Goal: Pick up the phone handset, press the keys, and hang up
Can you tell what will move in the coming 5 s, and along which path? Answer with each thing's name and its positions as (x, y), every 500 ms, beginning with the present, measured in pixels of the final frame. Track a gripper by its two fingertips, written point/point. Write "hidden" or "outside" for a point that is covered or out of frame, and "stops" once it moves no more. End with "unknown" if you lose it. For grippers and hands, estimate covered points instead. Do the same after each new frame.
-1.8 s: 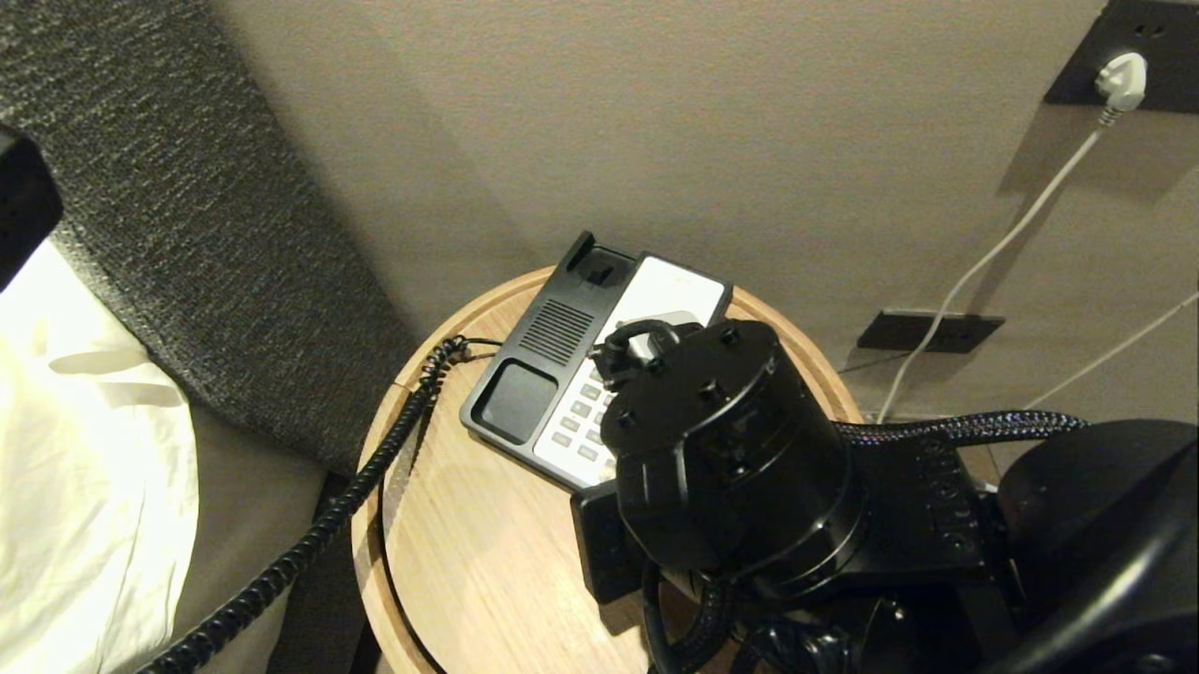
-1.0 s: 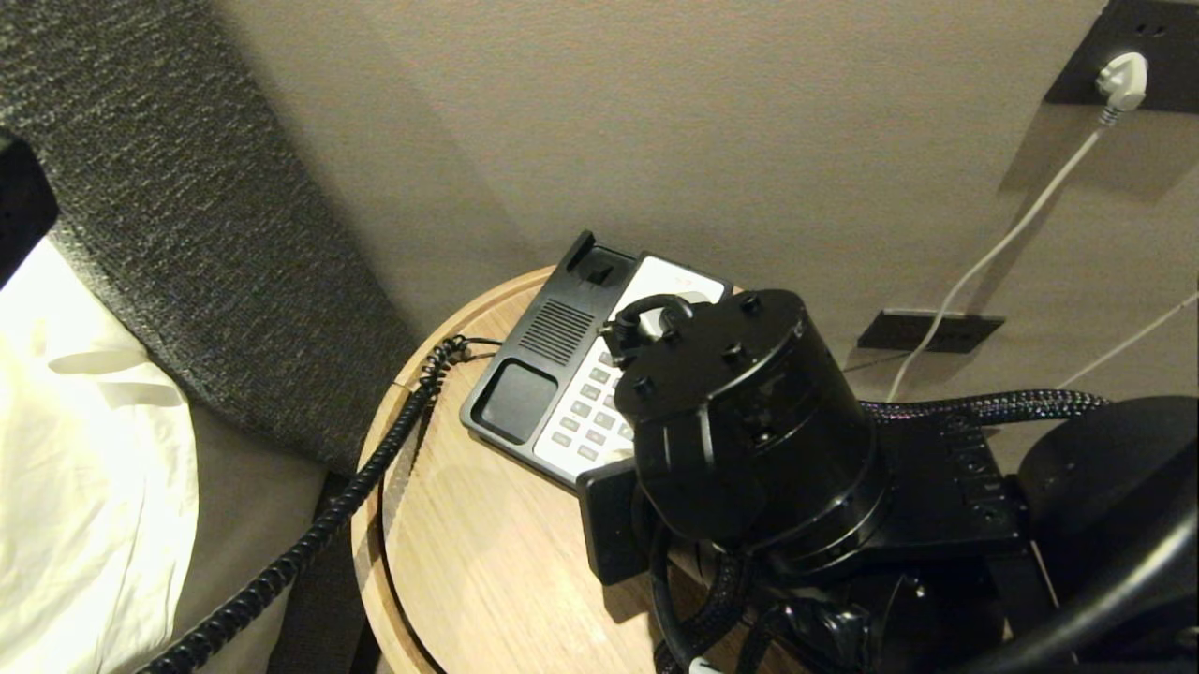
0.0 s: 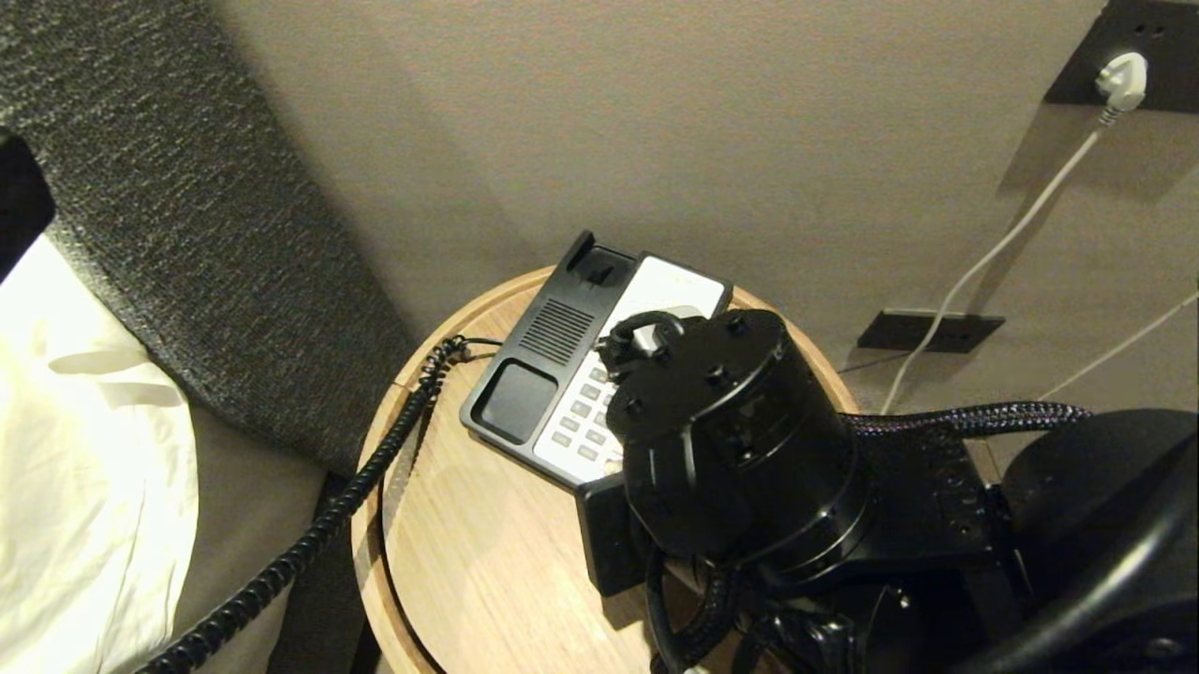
black phone handset: (11, 210) (18, 228) (24, 246) (130, 321) (360, 348) (529, 308) (546, 316) (553, 324) (552, 339) stops
left gripper: outside outside outside (191, 446)/(120, 389) (349, 401)/(287, 357) (537, 324)/(488, 300) (557, 324)/(512, 303) (561, 338)/(516, 317) (558, 359)/(511, 337) stops
right gripper: (611, 464)/(616, 451) (637, 453)/(641, 440) (662, 442)/(665, 429) (760, 418)/(763, 403) (880, 351)/(884, 335) (963, 296)/(967, 279) (992, 283)/(997, 267) (995, 279)/(1000, 264) (1002, 271)/(1008, 256) stops

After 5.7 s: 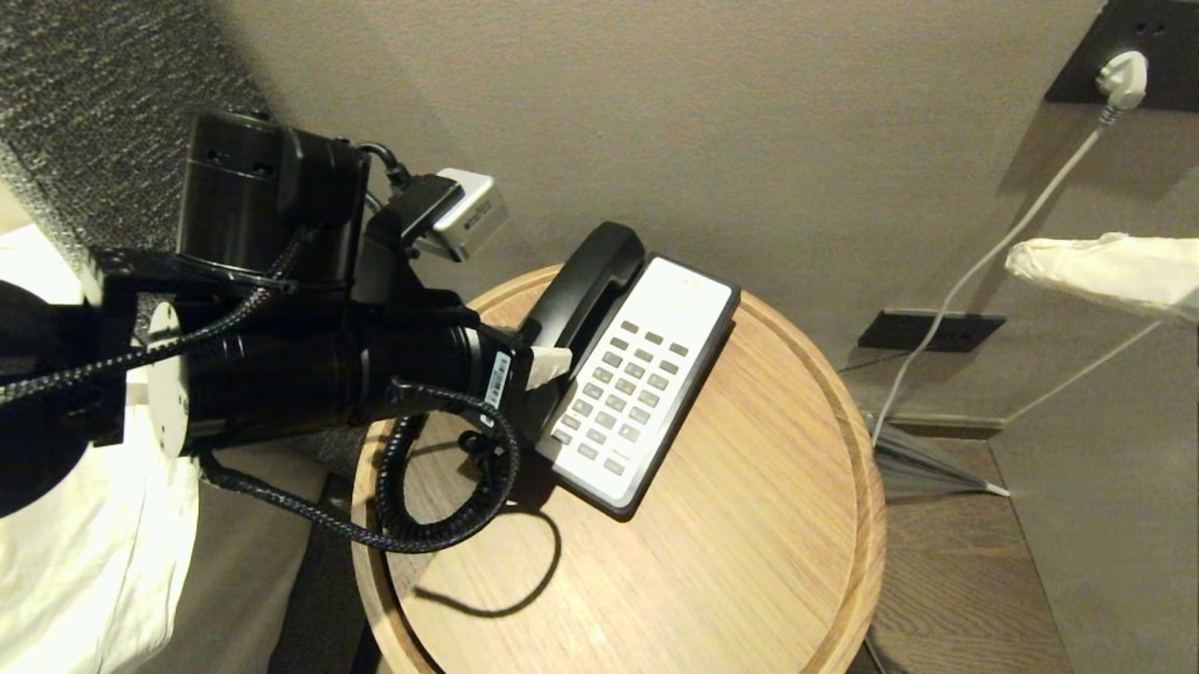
right gripper: (1006, 266)/(1014, 249) (1003, 269)/(1009, 253) (999, 270)/(1005, 255) (994, 270)/(1001, 255) (989, 273)/(995, 258) (887, 319)/(892, 301) (786, 364)/(790, 344) (686, 459)/(688, 440) (638, 505)/(643, 488) (622, 494)/(628, 479) (617, 471)/(622, 458)

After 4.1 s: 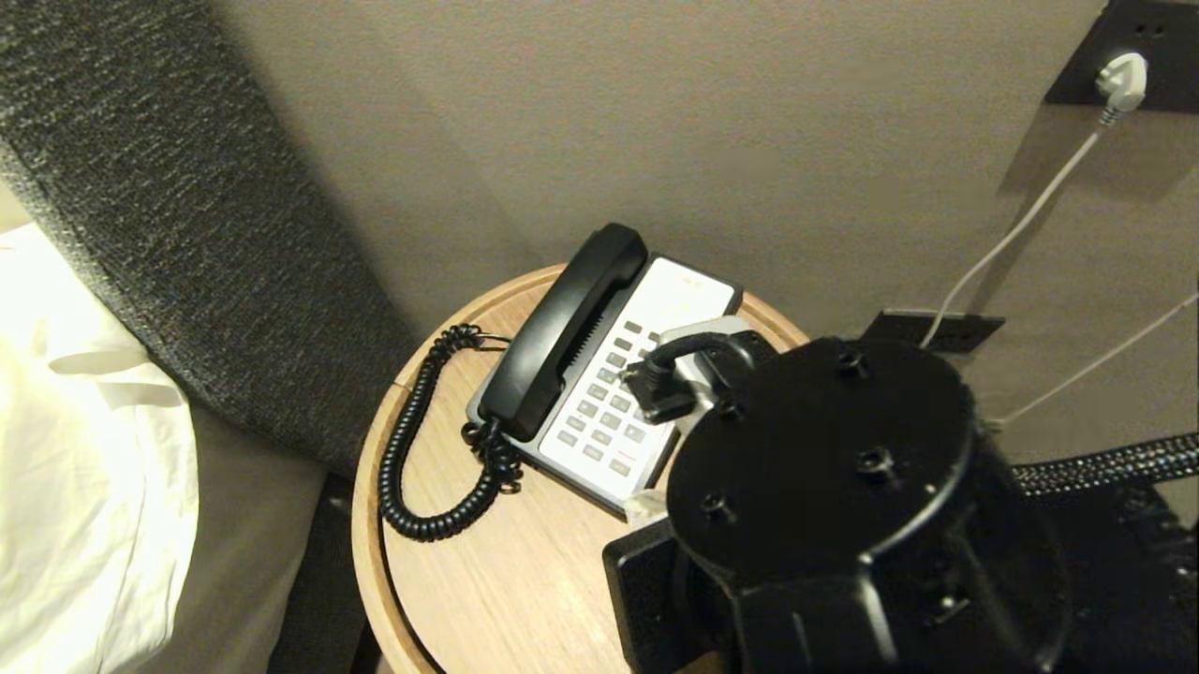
right gripper: (628, 513)/(633, 496) (621, 487)/(626, 473) (617, 471)/(622, 458) (618, 468)/(623, 454) (617, 466)/(623, 453) (619, 467)/(624, 454) (635, 433)/(640, 419) (662, 385)/(666, 370) (696, 350)/(699, 333) (713, 350)/(717, 333) (742, 357)/(746, 341)

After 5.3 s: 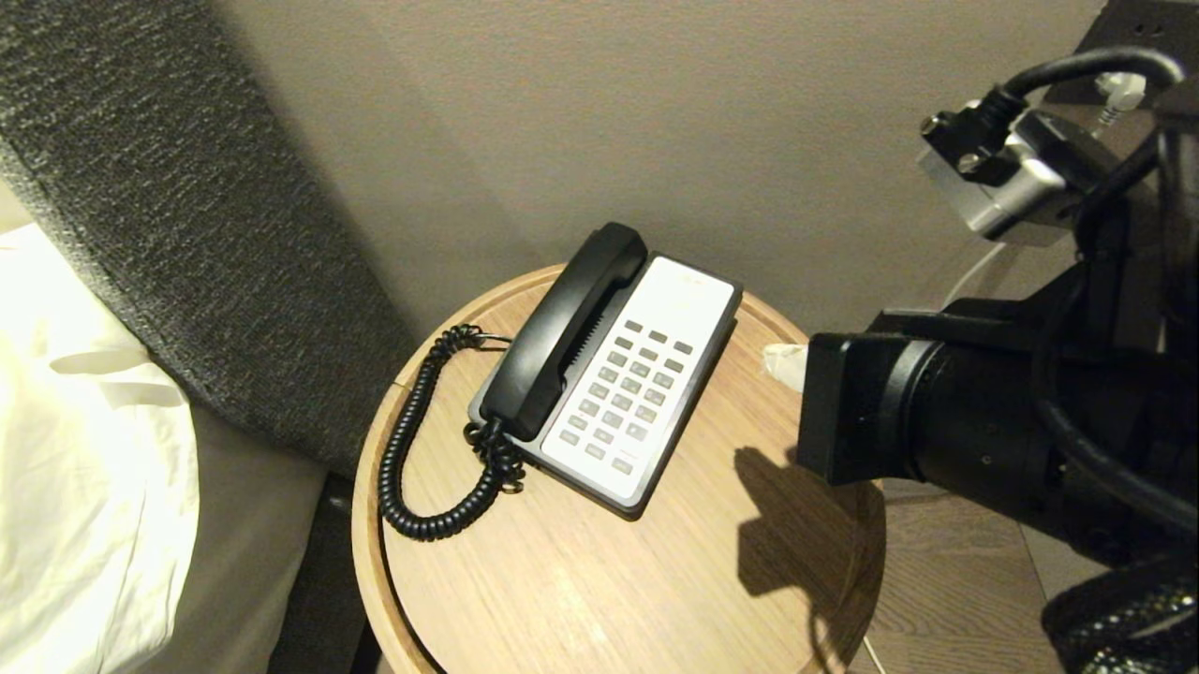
black phone handset: (562, 333) (562, 333) (562, 333) (562, 333) (562, 333) (562, 333) (562, 333) (566, 344) (570, 358) (573, 374) (576, 389)
phone base with white keypad: (607, 378) (607, 378) (607, 378) (607, 378) (607, 378) (607, 378) (607, 378) (607, 383) (607, 395) (607, 406) (607, 420)
right gripper: (762, 363)/(766, 348) (1081, 391)/(1084, 378) outside outside outside outside outside outside outside outside outside

